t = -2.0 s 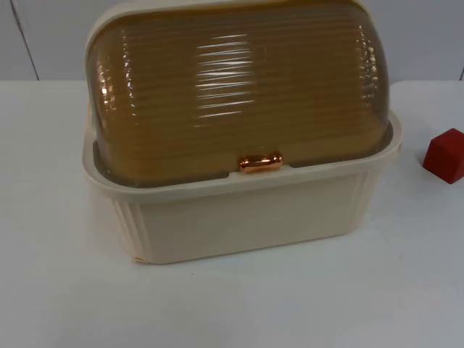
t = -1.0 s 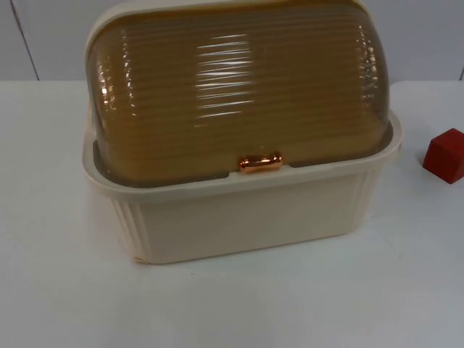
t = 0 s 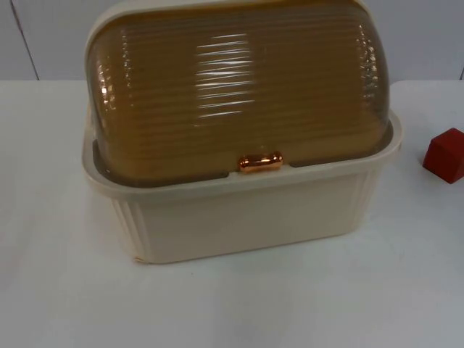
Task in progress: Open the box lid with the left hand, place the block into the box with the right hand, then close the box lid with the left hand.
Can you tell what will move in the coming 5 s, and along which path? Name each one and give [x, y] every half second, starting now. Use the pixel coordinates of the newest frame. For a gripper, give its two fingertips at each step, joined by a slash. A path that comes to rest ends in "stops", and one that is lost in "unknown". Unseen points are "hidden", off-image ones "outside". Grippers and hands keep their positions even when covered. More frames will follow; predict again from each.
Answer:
left gripper: outside [155, 167]/[138, 25] [209, 164]/[196, 25] [280, 168]/[272, 31] [283, 203]/[275, 65] [275, 197]/[270, 110] [269, 187]/[266, 130] [263, 180]/[260, 143] [258, 174]/[256, 150] [255, 170]/[253, 147] [252, 165]/[251, 145]

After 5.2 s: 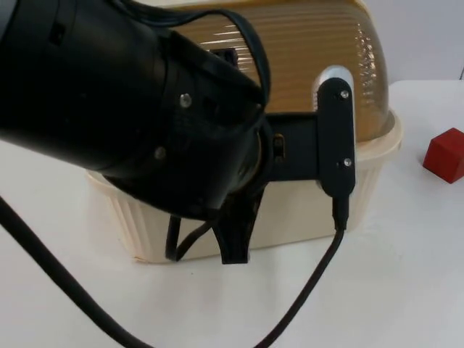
amber ribbed box lid: [238, 86] [236, 72] [233, 41] [232, 36] stops
left gripper: [251, 164]/[249, 144] [243, 132]/[241, 105] [219, 54]/[214, 3] [197, 23]/[190, 0] outside outside outside outside outside outside outside

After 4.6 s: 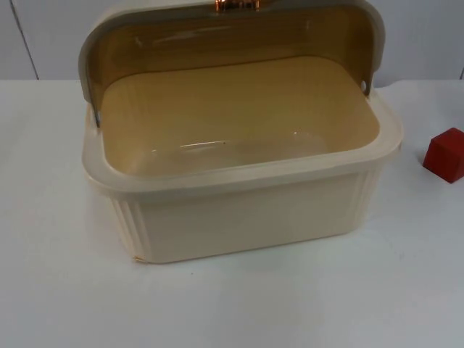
red cube block: [449, 155] [449, 155] [449, 155] [449, 155] [448, 156] [446, 149] [458, 31] [423, 3] [376, 3] [341, 34] [314, 83]
right gripper: outside [451, 22]/[463, 26] [410, 104]/[463, 120] [419, 141]/[463, 157] [426, 153]/[461, 162] [432, 147]/[456, 153] outside outside outside outside outside

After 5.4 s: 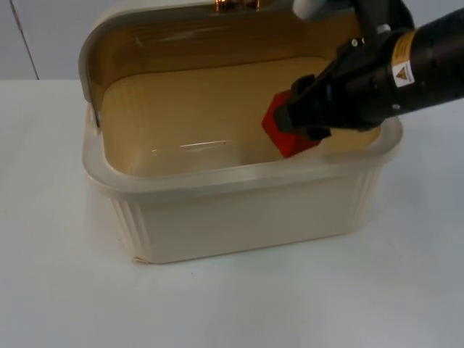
red cube block: [292, 123] [285, 100] [284, 125] [252, 153] stops
right gripper: [280, 120]/[308, 133] [268, 94]/[299, 108] [268, 112]/[299, 125] [268, 125]/[294, 133] outside outside outside outside outside outside outside

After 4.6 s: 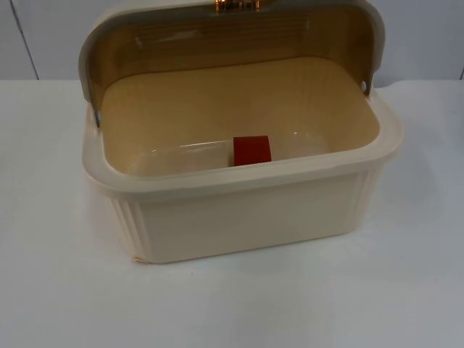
amber ribbed box lid: [231, 35] [231, 35] [231, 35] [231, 35] [231, 35] [231, 35] [231, 35] [232, 35] [232, 36] [234, 52] [236, 71]
left gripper: outside outside outside outside outside outside [213, 7]/[210, 0] [225, 10]/[223, 0] [237, 13]/[235, 0] [253, 38]/[250, 10] [271, 68]/[264, 23]

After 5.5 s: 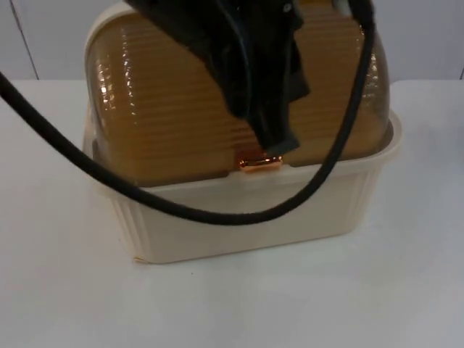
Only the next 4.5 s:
left gripper: [289, 98]/[279, 36] [338, 42]/[323, 4] outside outside outside outside outside outside outside outside

